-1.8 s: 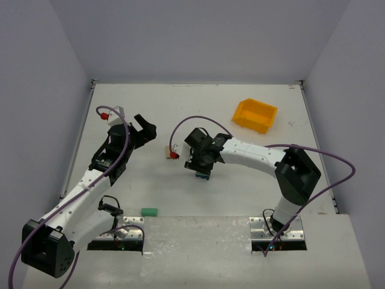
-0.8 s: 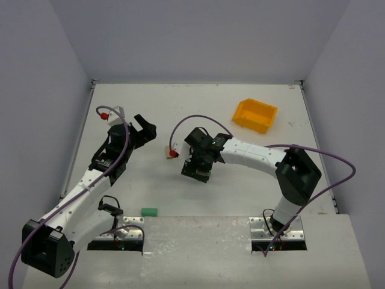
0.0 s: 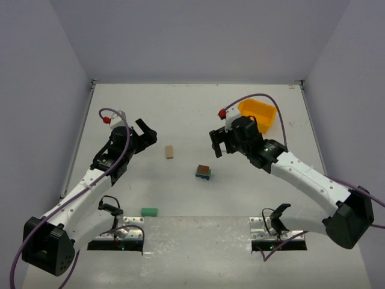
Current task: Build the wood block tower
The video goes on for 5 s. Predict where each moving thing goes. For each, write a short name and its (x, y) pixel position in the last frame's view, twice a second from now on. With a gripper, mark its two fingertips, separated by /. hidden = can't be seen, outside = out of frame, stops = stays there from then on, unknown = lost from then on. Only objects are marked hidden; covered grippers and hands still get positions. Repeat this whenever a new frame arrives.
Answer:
white block: (224, 147) (224, 147) (224, 147) (224, 147) hidden (205, 144) hidden hidden hidden hidden hidden
robot's left gripper: (137, 140)/(155, 132) (138, 151)/(156, 143) (140, 153)/(158, 146) (140, 153)/(158, 146) (140, 153)/(158, 145) (140, 150)/(158, 143) (139, 151)/(157, 144) (137, 153)/(156, 146) stops
robot's right gripper: (212, 145)/(231, 137) (218, 146)/(238, 145) (215, 150)/(233, 149) (218, 149)/(229, 148) (216, 143)/(226, 141) (208, 148)/(204, 135) (208, 166)/(197, 159) (212, 165)/(201, 160) (212, 166)/(200, 163) stops

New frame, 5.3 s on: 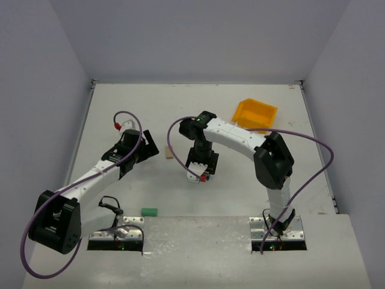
robot's right gripper: (211, 168)/(198, 165) (211, 168)/(199, 166) (211, 167)/(199, 164) (211, 166)/(200, 163) (211, 165)/(199, 162) (210, 165)/(198, 162) (210, 167)/(197, 164) (211, 169)/(198, 166) (214, 169)/(196, 165) (214, 170)/(193, 165) (208, 173)/(188, 159)

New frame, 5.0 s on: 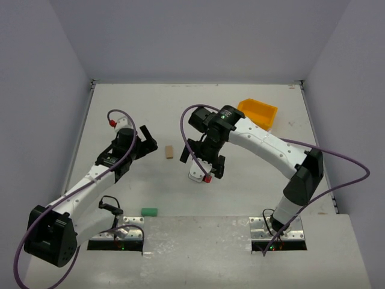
robot's right gripper: (209, 171)/(188, 160) (196, 174)/(201, 151) (194, 181)/(200, 161) (195, 179)/(202, 159) (196, 177)/(202, 157) (196, 175)/(202, 157) (198, 178)/(204, 160) (199, 176)/(204, 162) stops

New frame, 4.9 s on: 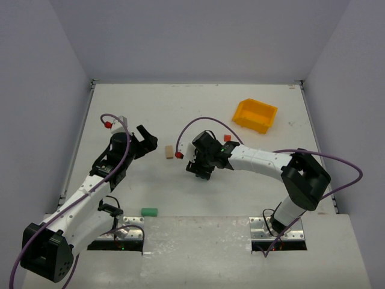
robot's left gripper: (138, 145)/(156, 138) (138, 145)/(156, 138) (138, 145)/(156, 138) (138, 145)/(156, 138) (139, 145)/(156, 138) (139, 145)/(156, 138) (139, 145)/(156, 138) (140, 153)/(157, 146) (139, 167)/(157, 159) (143, 192)/(161, 182) (143, 204)/(162, 196)
robot's right gripper: (200, 174)/(204, 162) (199, 176)/(205, 159) (198, 173)/(204, 158) (198, 171)/(202, 161) (199, 170)/(201, 163) (199, 172)/(202, 162) (195, 172)/(204, 153) (212, 152)/(230, 143) (240, 144)/(261, 148) (235, 146)/(255, 148) (225, 149)/(243, 146)

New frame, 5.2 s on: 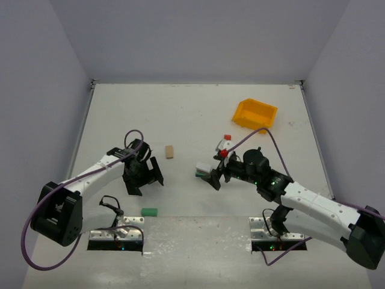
green cylinder block: (149, 212) (149, 212) (149, 210) (150, 208) (166, 191) (183, 169) (185, 166) (184, 166) (183, 164) (189, 161) (206, 160)
robot's left gripper: (144, 194)/(163, 185) (140, 170)/(157, 158) (130, 166)/(147, 153) (126, 166)/(143, 152) (149, 158)/(166, 152) (173, 159)/(181, 164) (176, 160)/(182, 163) (179, 162)/(182, 163) (179, 161)/(180, 162) (176, 143)/(179, 144) (206, 162)/(210, 164)
robot's right gripper: (202, 175)/(214, 158) (172, 220)/(170, 197) (154, 219)/(155, 199) (151, 213)/(151, 206) (167, 197)/(168, 191) (185, 170)/(188, 165) (183, 171)/(186, 166) (182, 171)/(185, 166) (181, 171)/(185, 165) (197, 166)/(214, 152) (244, 150)/(265, 154)

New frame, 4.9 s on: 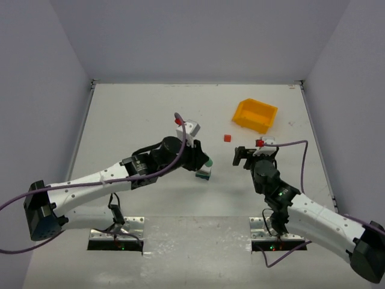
robot's left gripper: (202, 153)/(207, 156) (199, 159)/(204, 161) (201, 157)/(206, 159) (202, 159)/(207, 161) (203, 158)/(208, 160) (203, 158)/(208, 160) (204, 158)/(208, 160) (204, 158)/(208, 160) (203, 158)/(208, 160) (199, 156)/(212, 163) (198, 153)/(218, 163)
robot's right gripper: (235, 148)/(256, 149) (244, 156)/(264, 160) stops

